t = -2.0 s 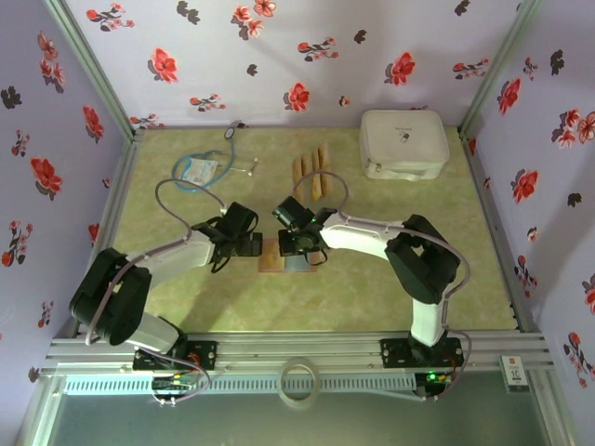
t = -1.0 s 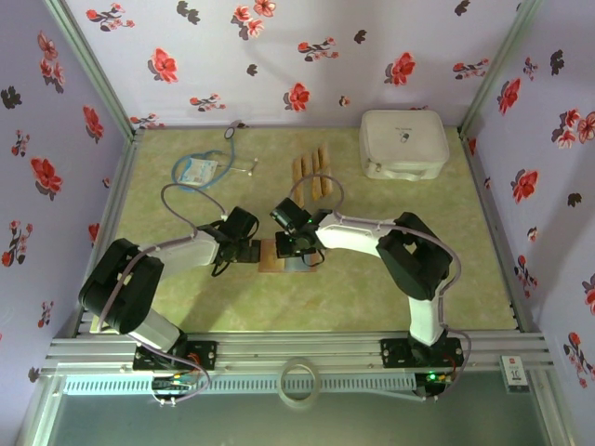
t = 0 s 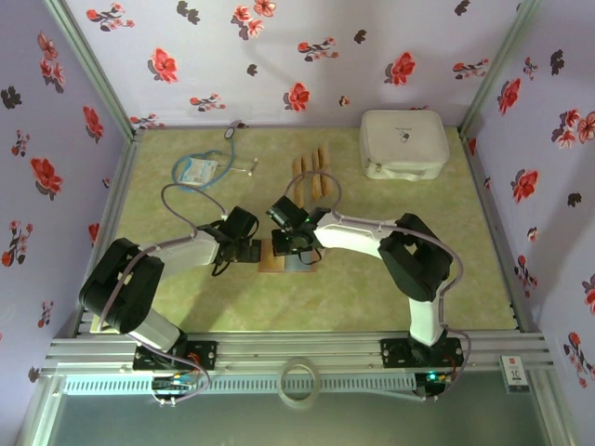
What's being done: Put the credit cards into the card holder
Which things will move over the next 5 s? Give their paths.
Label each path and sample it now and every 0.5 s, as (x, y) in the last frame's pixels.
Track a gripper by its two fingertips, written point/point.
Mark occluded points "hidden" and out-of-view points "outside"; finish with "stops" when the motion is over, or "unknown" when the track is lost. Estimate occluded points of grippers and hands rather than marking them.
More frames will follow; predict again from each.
robot's left gripper: (220, 249)/(252, 250) (220, 249)/(252, 250) (221, 249)/(252, 250) (221, 249)/(253, 250) (218, 246)/(250, 246) (229, 243)/(261, 246) (244, 243)/(276, 247) (249, 242)/(280, 247) (254, 248)/(285, 253) (253, 253)/(284, 259) (253, 253)/(284, 260)
robot's right gripper: (283, 247)/(283, 247) (285, 249)/(285, 249) (285, 251)/(285, 251) (281, 251)/(281, 251) (290, 236)/(300, 236) (305, 239)/(306, 239) (304, 243)/(304, 243) (299, 244)/(299, 244) (297, 244)/(297, 244) (294, 243)/(299, 243) (293, 241)/(302, 243)

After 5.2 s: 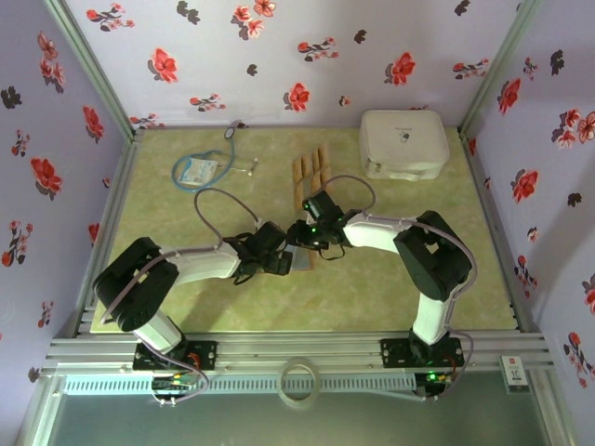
robot's left gripper: (253, 253)/(284, 260) (247, 246)/(279, 251) (216, 242)/(250, 241) (213, 245)/(247, 243) (219, 247)/(252, 247) (224, 243)/(257, 243) (226, 244)/(259, 244) (228, 242)/(260, 243) (225, 240)/(257, 239) stops
robot's right gripper: (290, 240)/(299, 242) (283, 241)/(292, 243) (254, 243)/(267, 246) (253, 244)/(267, 247) (303, 230)/(321, 232) (324, 251)/(324, 251) (332, 243)/(344, 244) (315, 188)/(326, 188) (299, 191)/(310, 189) (298, 194)/(308, 193) (296, 195)/(305, 194)

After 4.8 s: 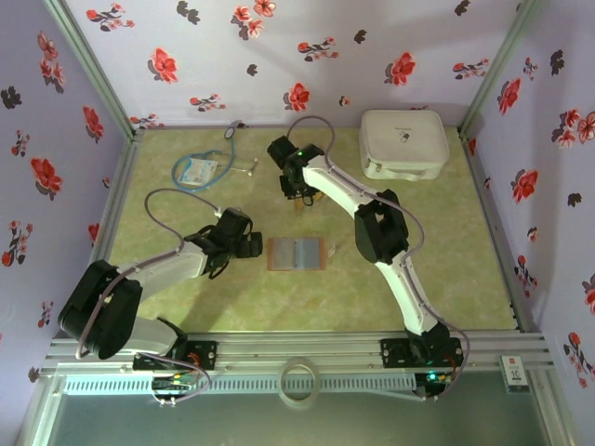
gold credit card: (299, 195) (299, 195) (299, 192) (298, 190) hidden hidden hidden (317, 221) (307, 234) (306, 243) (308, 243)
robot's left gripper: (222, 242)/(254, 240) (222, 242)/(253, 240) (222, 242)/(253, 240) (221, 244)/(253, 242) (221, 244)/(253, 242) (218, 243)/(250, 241) (215, 231)/(248, 228) (220, 232)/(253, 229) (236, 243)/(268, 245) (243, 247)/(274, 253) (247, 246)/(278, 253)
robot's right gripper: (296, 194)/(306, 192) (297, 196)/(303, 195) (296, 196)/(301, 195) (296, 194)/(299, 194) (297, 191)/(297, 191) (298, 186)/(298, 186) (311, 208)/(312, 208) (323, 220)/(323, 220) (311, 235)/(312, 235) (313, 242)/(313, 242) (314, 243)/(314, 243)

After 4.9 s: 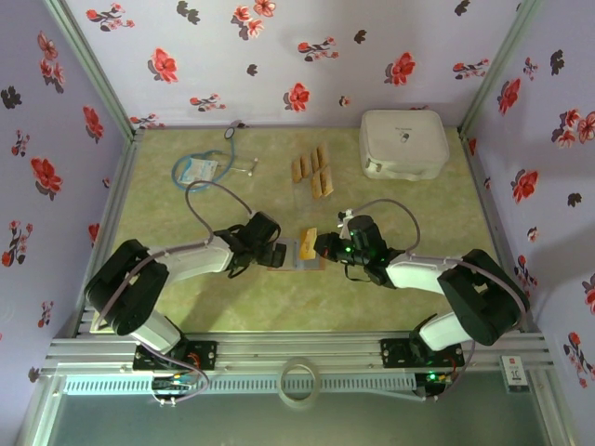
gold credit card: (308, 243) (308, 243) (305, 244) (304, 245) (303, 248) (302, 248) stops
robot's right gripper: (314, 243)/(314, 243) (313, 242)/(313, 242) (311, 243)/(311, 243) (310, 244)/(311, 244) (310, 246)/(310, 246) (307, 247)/(307, 247) (306, 248)/(306, 248) stops

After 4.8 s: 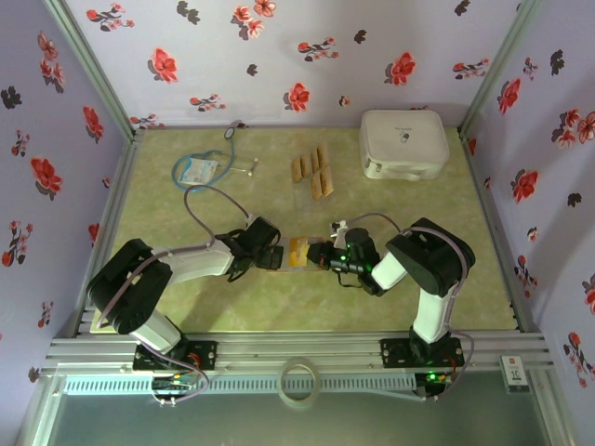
robot's left gripper: (243, 249)/(274, 254) (243, 249)/(274, 254) (243, 249)/(274, 254) (243, 249)/(274, 254) (243, 249)/(274, 254) (240, 249)/(271, 255) (237, 247)/(269, 251) (233, 252)/(265, 256) stops

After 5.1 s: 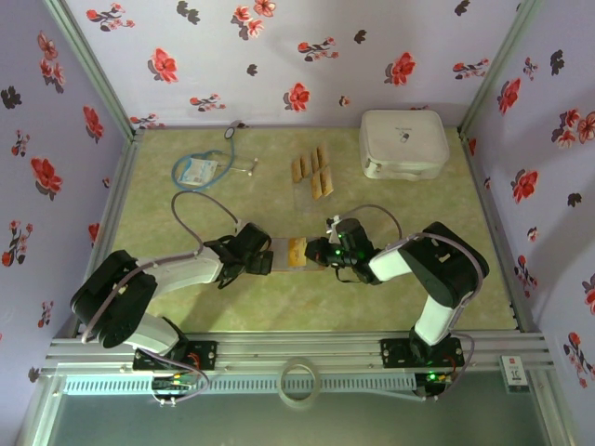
robot's left gripper: (232, 254)/(264, 258) (232, 254)/(263, 259) (228, 253)/(260, 255) (227, 252)/(259, 254) (227, 251)/(259, 252) (230, 248)/(262, 250) (229, 248)/(260, 252) (230, 247)/(261, 252) (231, 247)/(262, 252) (229, 242)/(261, 246) (223, 251)/(255, 256)
robot's right gripper: (304, 251)/(305, 251) (301, 251)/(304, 252) (303, 250)/(310, 253) (298, 253)/(306, 255) (305, 237)/(307, 237) (309, 247)/(309, 247) (305, 249)/(306, 249) (299, 249)/(300, 249) (290, 250)/(290, 250) (297, 251)/(297, 251) (297, 252)/(297, 252)

